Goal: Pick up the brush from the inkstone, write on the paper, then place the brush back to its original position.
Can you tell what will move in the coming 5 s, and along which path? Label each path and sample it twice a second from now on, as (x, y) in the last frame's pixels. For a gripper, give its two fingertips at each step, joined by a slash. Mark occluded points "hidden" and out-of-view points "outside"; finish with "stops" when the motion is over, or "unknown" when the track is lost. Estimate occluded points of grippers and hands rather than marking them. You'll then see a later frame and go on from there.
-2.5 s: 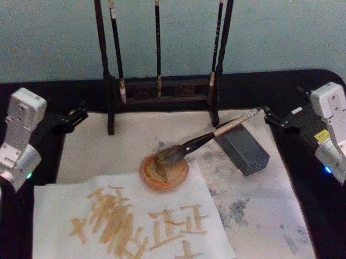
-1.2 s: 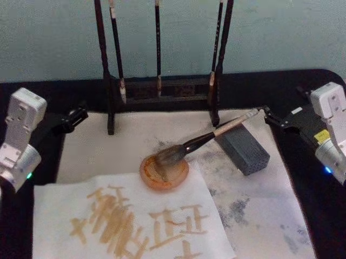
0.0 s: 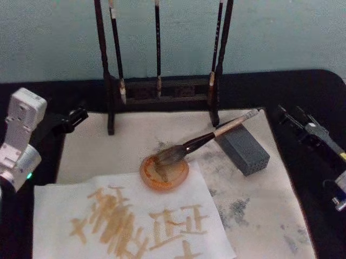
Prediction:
robot's right gripper: (279, 111)/(296, 113) (290, 110)/(298, 123) (294, 113)/(297, 131) (290, 118)/(292, 138) (279, 118)/(284, 140) (263, 116)/(272, 136) (252, 114)/(261, 133) (246, 110)/(256, 130) (242, 109)/(252, 128) (243, 107)/(253, 126) (242, 104)/(253, 122)

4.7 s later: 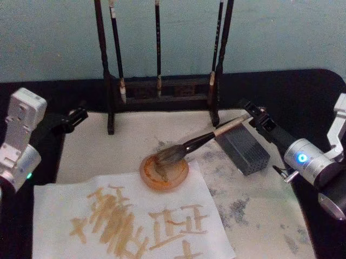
large calligraphy brush: (201, 140) (201, 140) (201, 140) (201, 140) (201, 140) (199, 139) (190, 140) (181, 140) (179, 139) (186, 137) (190, 135)
round orange ink dish: (164, 173) (164, 173) (164, 173) (164, 173) (164, 173) (164, 173) (162, 173) (158, 174) stops
robot's right gripper: (243, 105)/(254, 123) (242, 104)/(253, 122) (242, 104)/(252, 121) (245, 109)/(250, 117) (247, 112)/(249, 116) (247, 111)/(249, 115) (233, 104)/(236, 107) (215, 102)/(219, 103) (210, 99)/(215, 99) (219, 95)/(224, 95) (221, 89)/(226, 89)

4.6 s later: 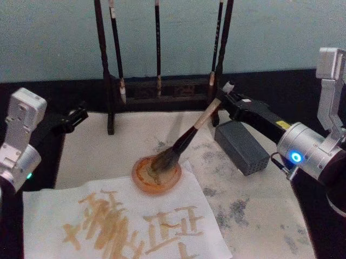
large calligraphy brush: (188, 136) (190, 135) (178, 149) (164, 168) (155, 180) (166, 177) (181, 170) (171, 173) (153, 180) (160, 183) (176, 178)
robot's right gripper: (222, 94)/(227, 94) (219, 89)/(224, 88) (199, 98)/(204, 96) (177, 115)/(182, 112) (164, 128)/(169, 125) (184, 126)/(189, 124) (206, 120)/(211, 118) (189, 113)/(194, 111) (165, 127)/(170, 124) (177, 132)/(182, 129) (198, 127)/(202, 125)

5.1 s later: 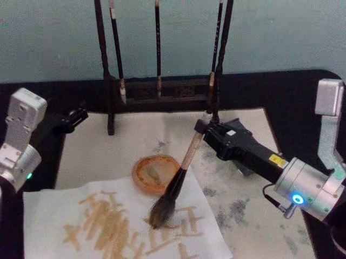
large calligraphy brush: (179, 176) (194, 170) (184, 160) (163, 179) (171, 183) (188, 175) (189, 159) (180, 139) (182, 127) (185, 121) (189, 126)
robot's right gripper: (201, 125)/(205, 123) (215, 121)/(220, 120) (207, 108)/(211, 106) (179, 123)/(184, 120) (190, 131)/(195, 129) (212, 127)/(217, 125) (211, 108)/(216, 106) (202, 82)/(206, 81) (209, 73)/(212, 73) (216, 71)/(219, 72) (224, 77)/(226, 79)

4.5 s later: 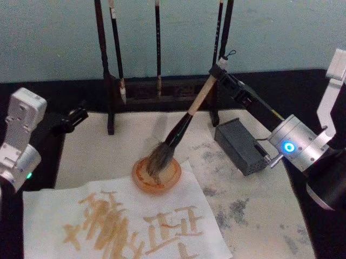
large calligraphy brush: (185, 121) (189, 126) (194, 131) (198, 137) (200, 139) (205, 142) stops
robot's right gripper: (216, 71)/(219, 72) (224, 77)/(226, 79) (232, 88)/(234, 90) (235, 95)/(237, 97) (240, 101)/(242, 103) (245, 110)/(248, 113) (246, 112)/(249, 115) (245, 110)/(254, 120) (249, 115)/(267, 127) (248, 123)/(276, 122) (221, 135)/(253, 117)

